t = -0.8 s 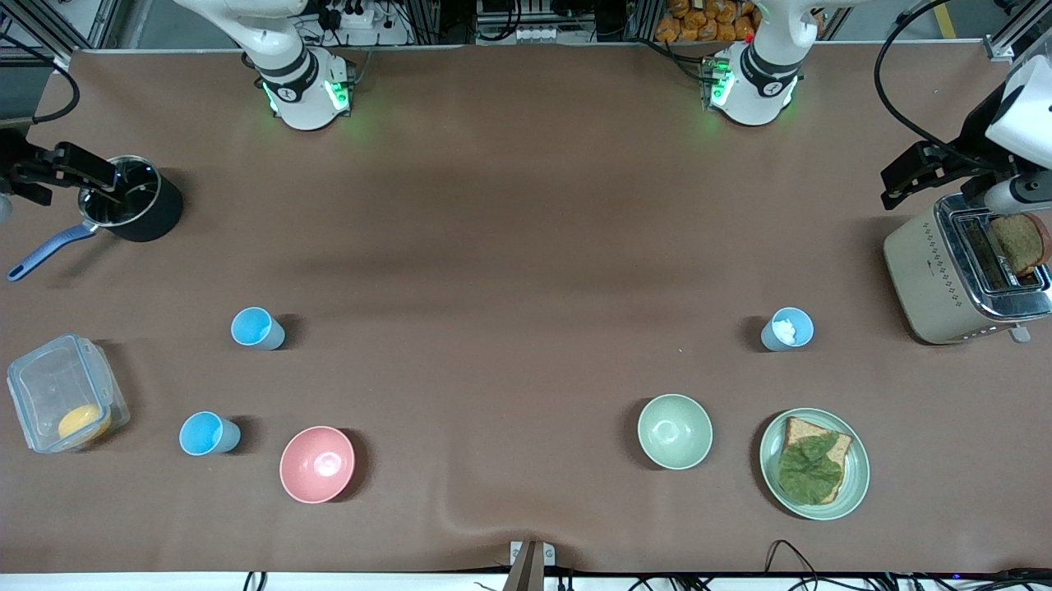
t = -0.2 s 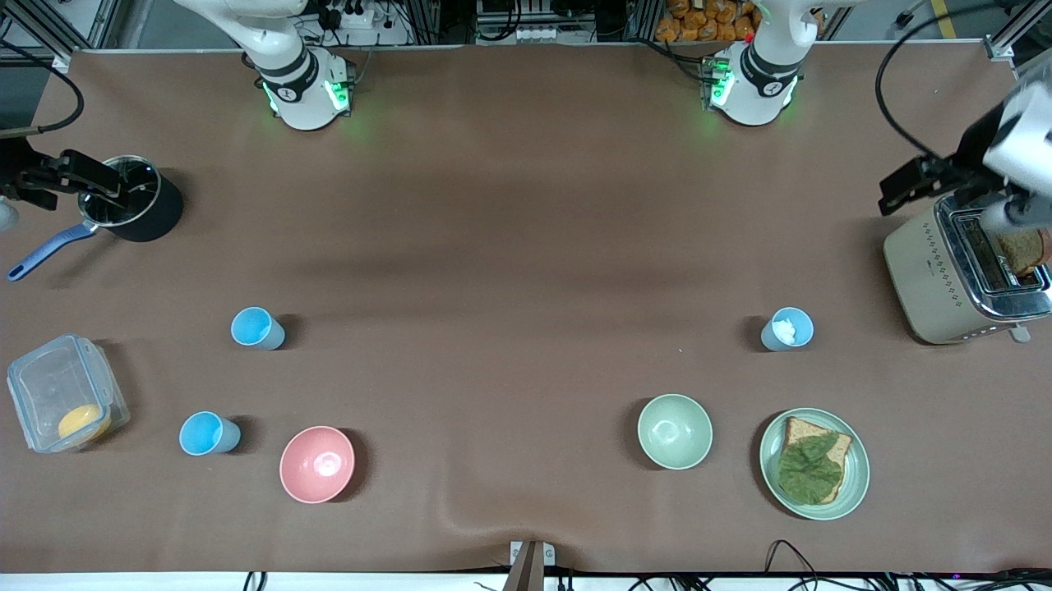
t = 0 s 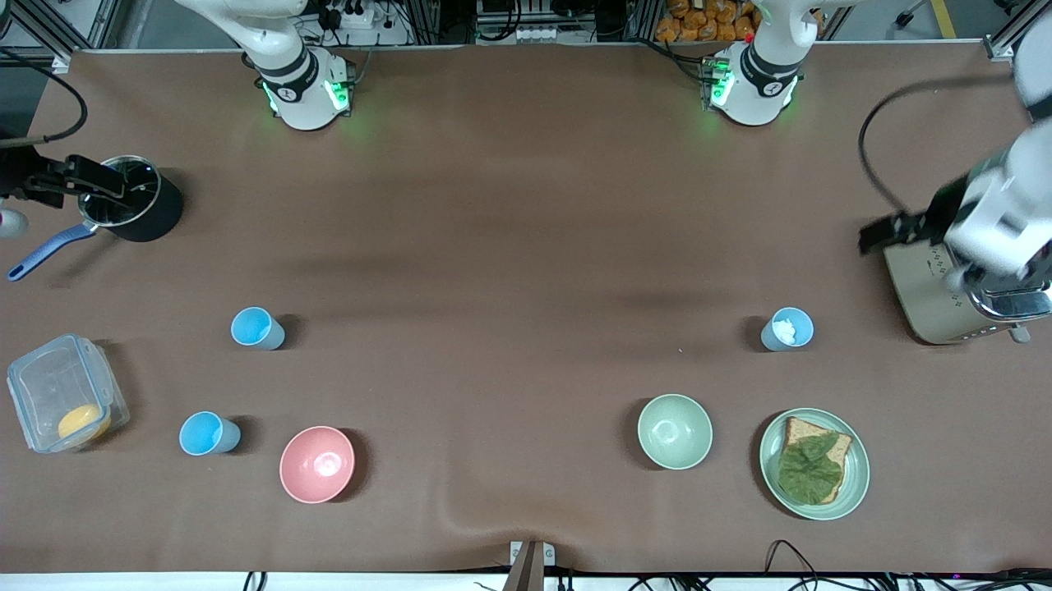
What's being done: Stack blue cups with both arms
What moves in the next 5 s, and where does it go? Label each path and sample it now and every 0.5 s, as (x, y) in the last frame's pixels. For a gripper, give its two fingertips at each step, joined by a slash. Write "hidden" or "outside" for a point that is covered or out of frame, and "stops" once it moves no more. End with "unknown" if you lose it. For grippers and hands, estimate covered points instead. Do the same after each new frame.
bright blue cup: (256, 328) (256, 328) (256, 328) (256, 328) (256, 328) (256, 328) (256, 328) (256, 327) (256, 323) (283, 312) (374, 288)
pale blue cup with white contents: (787, 330) (787, 330) (787, 330) (786, 331) (763, 332) (659, 306) (535, 269) (499, 260) (503, 265) stops
robot's left gripper: (863, 250)/(927, 242) (820, 326)/(869, 321) (806, 333)/(851, 330) (799, 334)/(822, 332) (796, 336)/(797, 336) (664, 303)/(666, 303) (543, 257)/(544, 257) (510, 255)/(511, 255) (498, 270)/(524, 261) (584, 312)/(632, 290) (777, 306)/(835, 296)
robot's right gripper: (65, 201)/(130, 200) (126, 248)/(179, 248) (177, 294)/(224, 293) (194, 321)/(238, 322) (197, 323)/(239, 325) (204, 329)/(245, 332) (216, 326)/(252, 332) (228, 328)/(245, 332) (239, 329)/(240, 330) (242, 310)/(244, 310) (381, 280)/(383, 280)

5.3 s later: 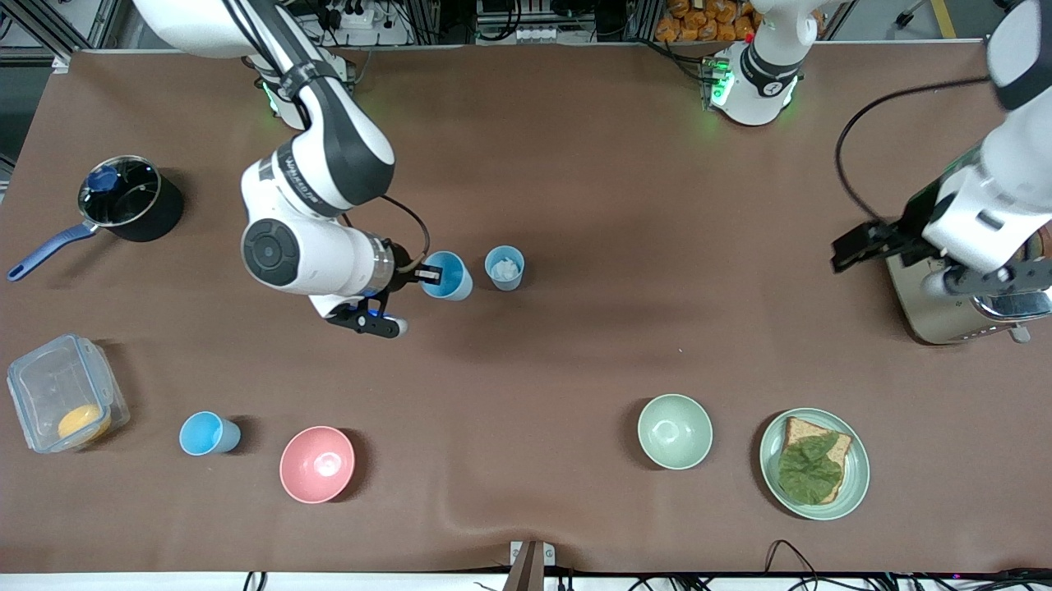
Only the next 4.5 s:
bright blue cup: (445, 276) (475, 270) (505, 264) stops
robot's left gripper: (836, 268)/(898, 262) (892, 239)/(956, 233) (906, 229)/(971, 225) (895, 217)/(960, 210) (878, 210)/(942, 201) (893, 209)/(961, 198) (904, 206)/(973, 195) stops
robot's right gripper: (430, 272)/(431, 272) (486, 260)/(487, 261) (490, 260)/(492, 260) (486, 250)/(487, 251) (488, 247)/(489, 247) (482, 244)/(494, 248) (431, 255)/(477, 264) (257, 272)/(309, 264) (98, 245)/(158, 236) (92, 226)/(156, 220)

